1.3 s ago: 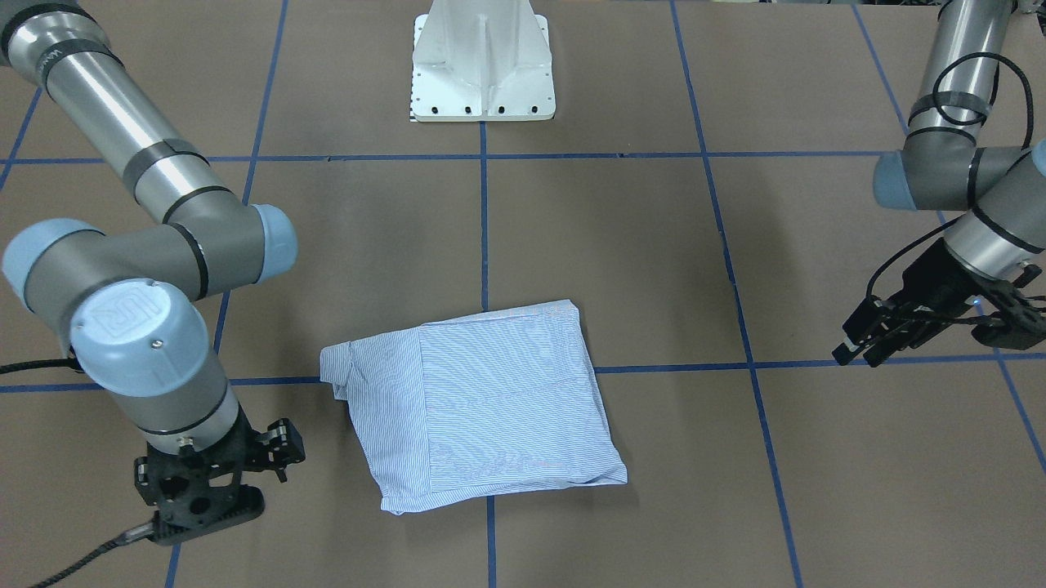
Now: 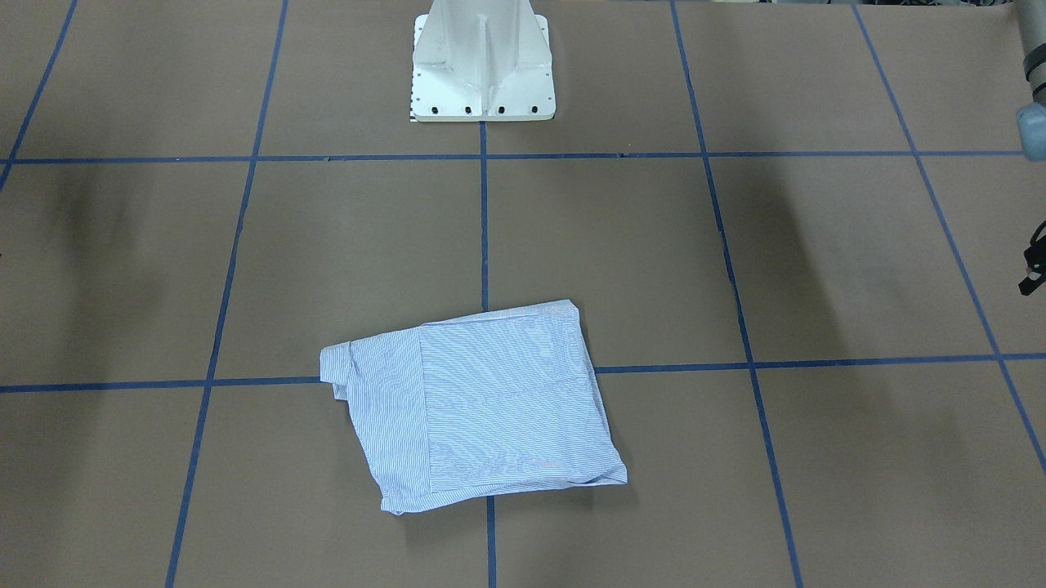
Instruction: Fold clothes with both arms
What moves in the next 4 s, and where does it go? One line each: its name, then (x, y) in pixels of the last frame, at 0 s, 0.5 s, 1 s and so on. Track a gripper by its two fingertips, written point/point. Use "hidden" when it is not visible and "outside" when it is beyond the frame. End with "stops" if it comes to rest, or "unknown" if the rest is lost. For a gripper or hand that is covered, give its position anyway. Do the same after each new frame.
robot's left gripper: outside/(1023, 295) outside/(1038, 276) outside outside outside stops

